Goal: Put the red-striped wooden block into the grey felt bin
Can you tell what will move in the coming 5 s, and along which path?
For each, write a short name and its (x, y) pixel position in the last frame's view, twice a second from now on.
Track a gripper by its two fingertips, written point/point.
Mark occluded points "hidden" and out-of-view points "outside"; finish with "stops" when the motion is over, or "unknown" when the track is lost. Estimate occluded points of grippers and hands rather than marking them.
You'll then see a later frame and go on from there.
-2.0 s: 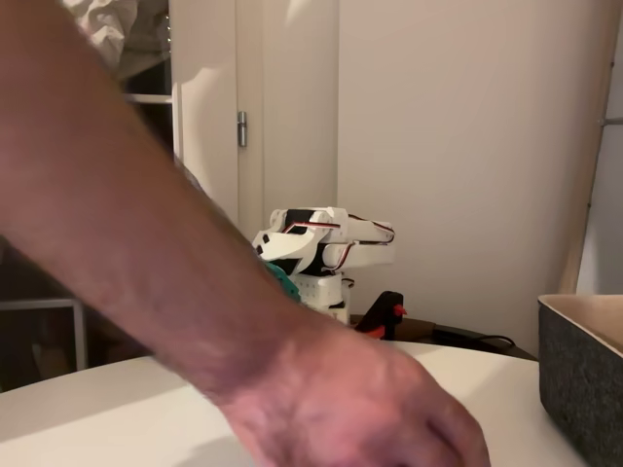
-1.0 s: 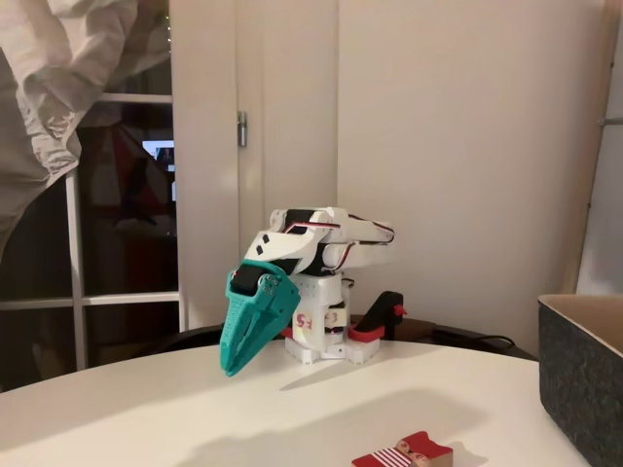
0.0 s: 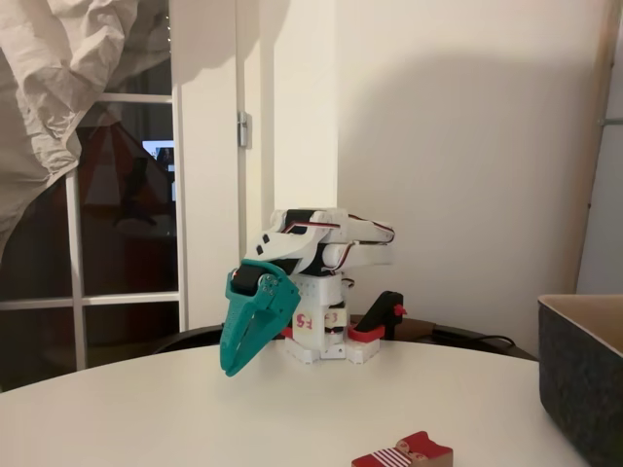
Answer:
teal robot gripper: (230, 375)/(224, 369) (230, 375)/(224, 369) (230, 375)/(224, 369) (224, 372)/(214, 365) (194, 269)/(189, 252) (298, 184)/(322, 156) (342, 246)/(375, 231) (371, 345)/(409, 350) (375, 384)/(414, 407) (394, 415)/(439, 434) (390, 439)/(431, 462)

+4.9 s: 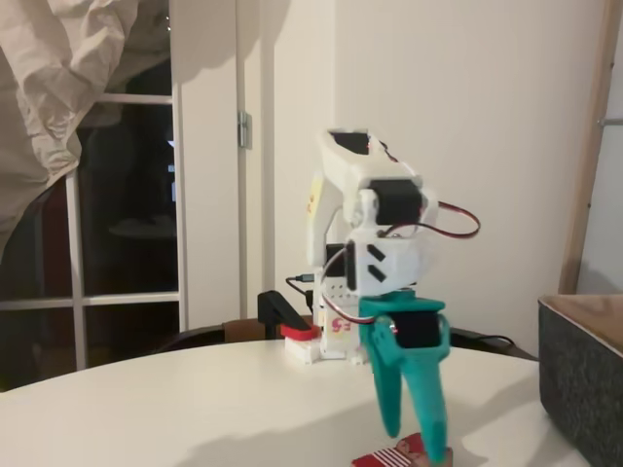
red-striped wooden block: (404, 458) (404, 458) (405, 460) (411, 465) (404, 465) (397, 465) (406, 385) (419, 283) (436, 205) (462, 237) (535, 232)
teal robot gripper: (393, 436)/(437, 461) (377, 450)/(409, 465) (391, 460)/(419, 465) (406, 465)/(423, 465) (398, 465)/(413, 465) (391, 465)/(402, 465) (400, 396)/(412, 384) (413, 308)/(426, 281) (432, 234)/(442, 200) (450, 253)/(472, 236) (522, 238)/(557, 227)

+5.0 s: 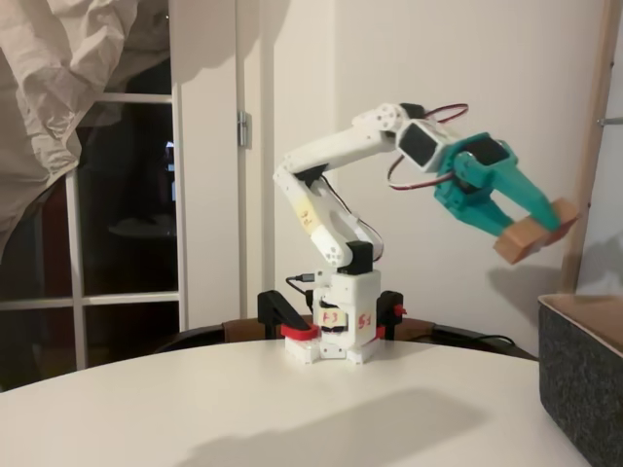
red-striped wooden block: (535, 232) (594, 267) hidden hidden hidden hidden hidden hidden hidden hidden hidden
teal robot gripper: (522, 238)/(557, 227) (587, 263)/(603, 248) (604, 285)/(621, 265) (574, 296)/(621, 283) (495, 273)/(531, 259) (350, 284)/(351, 280) (249, 313)/(245, 307) (237, 369)/(232, 363) (232, 375)/(226, 369) stops

